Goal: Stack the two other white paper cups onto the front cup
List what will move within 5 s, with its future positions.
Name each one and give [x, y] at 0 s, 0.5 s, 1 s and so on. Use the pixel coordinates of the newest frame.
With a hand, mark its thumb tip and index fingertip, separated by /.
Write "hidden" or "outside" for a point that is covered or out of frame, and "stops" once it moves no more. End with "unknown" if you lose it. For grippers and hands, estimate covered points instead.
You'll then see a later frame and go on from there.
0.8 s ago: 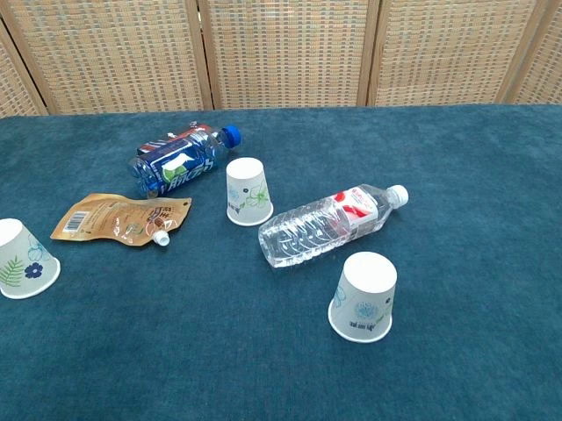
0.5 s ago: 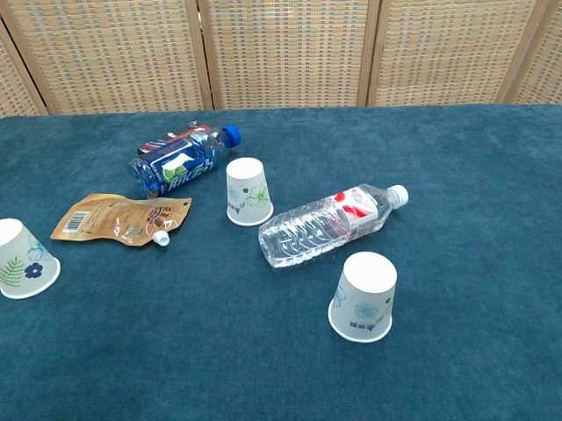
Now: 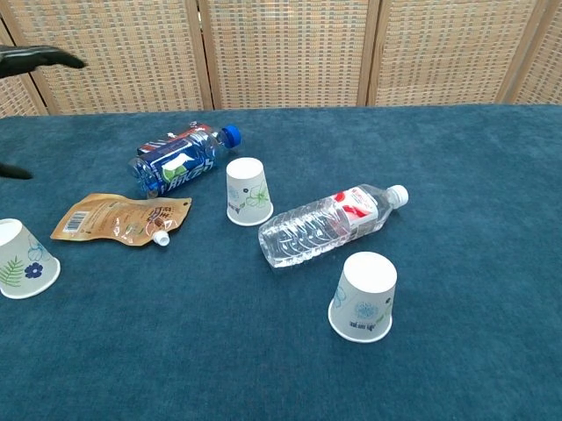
white paper cup with green flower: [249, 192] [249, 192] [253, 190] [264, 158] [328, 187] [353, 218] [371, 252] [366, 290] stops
five-fingered robot hand: [31, 175]/[84, 66] [201, 176]/[248, 122] [241, 197]/[269, 168] [253, 164]/[276, 133] [306, 195]/[350, 156] [331, 226]/[378, 189] [346, 251]/[404, 206] [317, 246]/[416, 162] [119, 243]/[197, 170] [0, 252]/[56, 188] [0, 261]/[37, 215]

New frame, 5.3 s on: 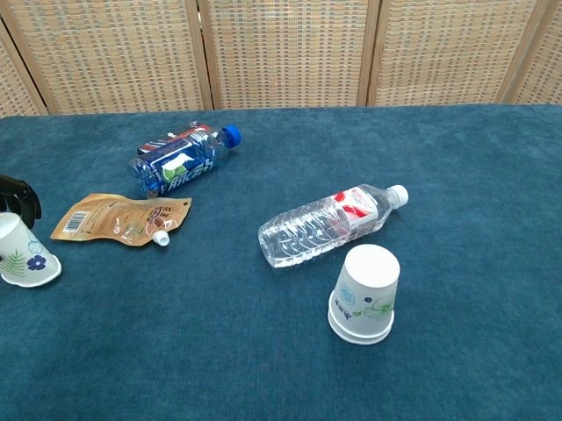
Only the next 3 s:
white paper cup with fern and blue flower: [20, 250] [125, 192] [246, 193] [342, 222] [364, 244] [368, 274] [367, 284]
five-fingered robot hand: [0, 251]/[29, 228] [105, 200]/[137, 167] [230, 201]/[265, 164] [327, 230]/[367, 192] [350, 255]/[397, 213] [327, 270]/[411, 198] [281, 215]/[374, 104]

